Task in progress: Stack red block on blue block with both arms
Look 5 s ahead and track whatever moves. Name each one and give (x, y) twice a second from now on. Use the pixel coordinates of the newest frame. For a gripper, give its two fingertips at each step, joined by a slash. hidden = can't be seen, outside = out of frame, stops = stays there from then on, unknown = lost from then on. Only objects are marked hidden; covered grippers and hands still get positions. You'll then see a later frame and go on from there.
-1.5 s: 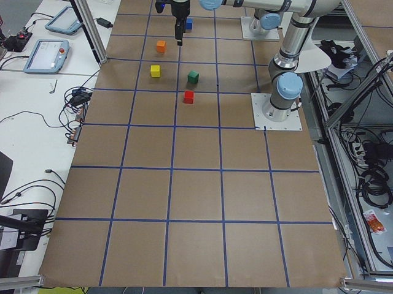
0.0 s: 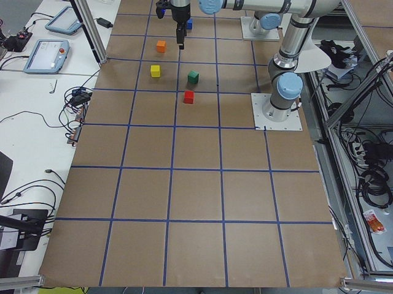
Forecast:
red block: (189, 97) (189, 97) (189, 97) (188, 95) (185, 91) (183, 87) (181, 79) (180, 70) (180, 60) stops
robot's left gripper: (182, 49)/(185, 38) (185, 70)/(187, 58) (187, 92)/(189, 80) (190, 101)/(192, 89) (189, 104)/(191, 95) (185, 97)/(186, 90) (180, 77)/(181, 71) (179, 61)/(180, 55) (182, 60)/(182, 54) (181, 62)/(181, 53) (174, 58)/(175, 47)

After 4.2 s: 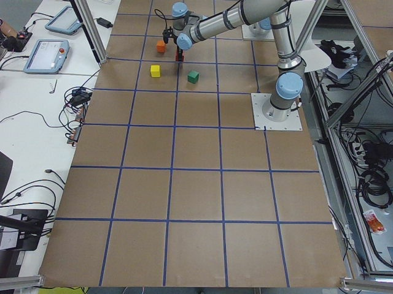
red block: (179, 56) (178, 58) (178, 58) (178, 58) (178, 58) (178, 58) (178, 58) (178, 58) (178, 58) (178, 48) (178, 36)
robot's left gripper: (182, 61)/(182, 55) (179, 61)/(179, 50) (172, 55)/(173, 44) (171, 48)/(174, 36) (179, 45)/(182, 33) (182, 47)/(185, 34) stops
robot's right gripper: outside outside outside (185, 5)/outside (182, 23)/(182, 15) (181, 38)/(181, 30) (180, 51)/(180, 42) (180, 58)/(179, 49) (180, 60)/(179, 51) (181, 60)/(180, 55) (178, 52)/(177, 47)

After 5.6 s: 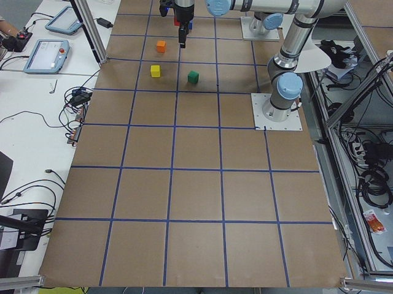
red block: (177, 21) hidden hidden hidden hidden hidden hidden (189, 18) stops
robot's right gripper: (181, 22)/(183, 17) (185, 13)/(187, 9) (189, 12)/(189, 8) (189, 16)/(189, 11) (191, 17)/(191, 13) (191, 18)/(191, 14) (191, 18)/(191, 14) (192, 19)/(192, 13) (192, 14)/(192, 7) (192, 0)/outside outside

